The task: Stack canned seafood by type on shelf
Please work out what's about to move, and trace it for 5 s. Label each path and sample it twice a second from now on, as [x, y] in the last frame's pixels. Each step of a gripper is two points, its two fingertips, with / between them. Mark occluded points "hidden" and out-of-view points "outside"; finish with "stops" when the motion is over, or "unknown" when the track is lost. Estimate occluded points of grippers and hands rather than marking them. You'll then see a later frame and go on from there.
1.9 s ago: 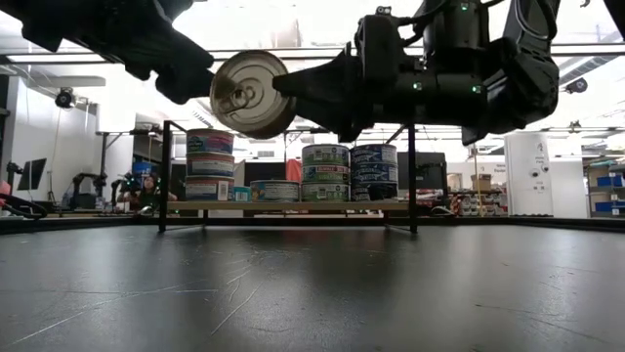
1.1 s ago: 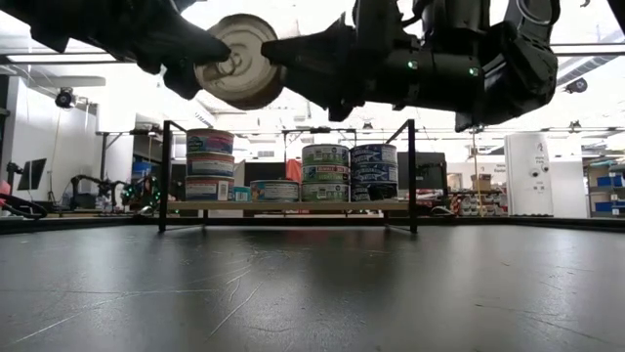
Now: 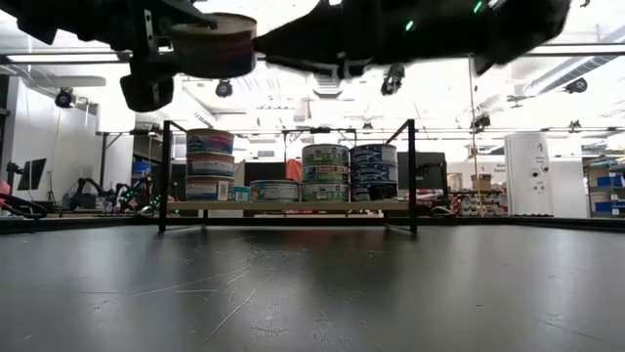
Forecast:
orange and blue seafood can: [214, 46] [208, 17] [208, 5] [213, 8] [229, 11] [271, 16] [282, 47] [286, 85] [284, 82] [286, 87] [285, 88]
left gripper: [217, 22]/[206, 65] [209, 4]/[203, 39] [210, 0]/[205, 33] [213, 0]/[207, 43] [217, 0]/[215, 40] [204, 0]/[220, 16] [226, 26]/[230, 36] [258, 59]/[241, 67] [267, 61]/[260, 78] [271, 62]/[264, 80] [272, 66]/[265, 85]
right gripper: [252, 43]/[264, 59] [245, 7]/[248, 36] [223, 0]/[219, 36] [223, 0]/[220, 38] [236, 0]/[235, 35] [279, 0]/[278, 36] [295, 35]/[291, 60] [306, 78]/[296, 89] [304, 76]/[295, 85] [308, 79]/[297, 90] [307, 80]/[296, 91]

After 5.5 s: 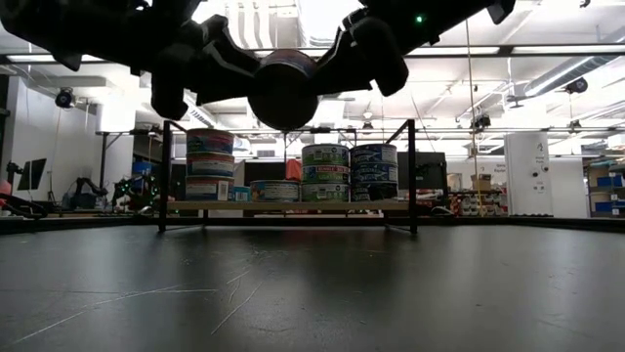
orange and blue seafood can: [284, 90] [259, 94] [222, 89] [206, 103] [204, 107] [204, 109] stops
left gripper: [272, 69]/[266, 90] [249, 78]/[244, 93] [213, 65]/[213, 92] [200, 79]/[199, 110] [200, 84]/[199, 115] [201, 86]/[200, 117] stops
right gripper: [306, 81]/[296, 93] [310, 93]/[314, 97] [319, 95]/[323, 100] [318, 101]/[323, 106] stops

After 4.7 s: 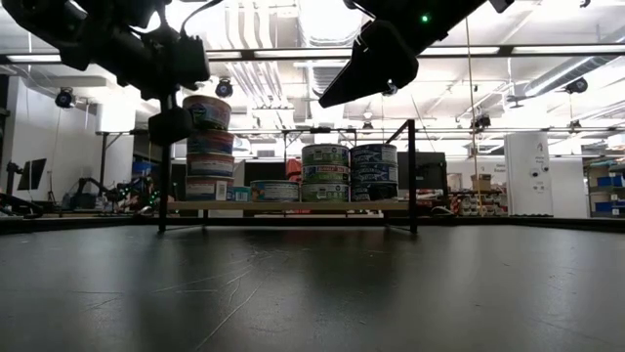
left gripper: [198, 89]/[198, 121] [202, 87]/[207, 118] [201, 96]/[213, 123] [200, 98]/[213, 121] [200, 100]/[211, 120] [205, 103]/[217, 125] [209, 103]/[219, 122] [213, 96]/[220, 109] [224, 68]/[229, 84] [235, 40]/[237, 58] [237, 14]/[234, 34]
right gripper: [318, 101]/[323, 107] [319, 101]/[324, 107] [319, 102]/[324, 108] [319, 102]/[324, 108] [319, 102]/[324, 108] [319, 102]/[324, 108] [321, 104]/[325, 109] [324, 104]/[328, 109] [331, 88]/[334, 94] [337, 73]/[340, 79] [355, 58]/[358, 65]

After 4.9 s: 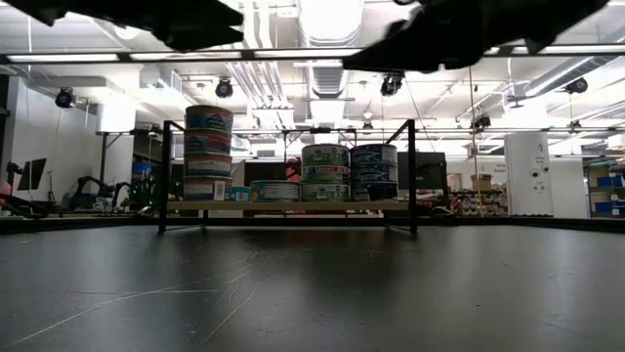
left gripper: [244, 18]/[244, 37] [208, 0]/[193, 23] [149, 4]/[160, 28] [141, 15]/[153, 41] [147, 35]/[157, 59] [152, 53]/[162, 76] [155, 69]/[164, 88] [156, 78]/[166, 96] stops
right gripper: [342, 61]/[345, 67] [409, 49]/[413, 56] [465, 34]/[450, 47] [501, 26]/[474, 43] [518, 25]/[487, 42] [523, 31]/[489, 47] [520, 41]/[486, 56] [519, 47]/[484, 63] [519, 48]/[484, 67] stops

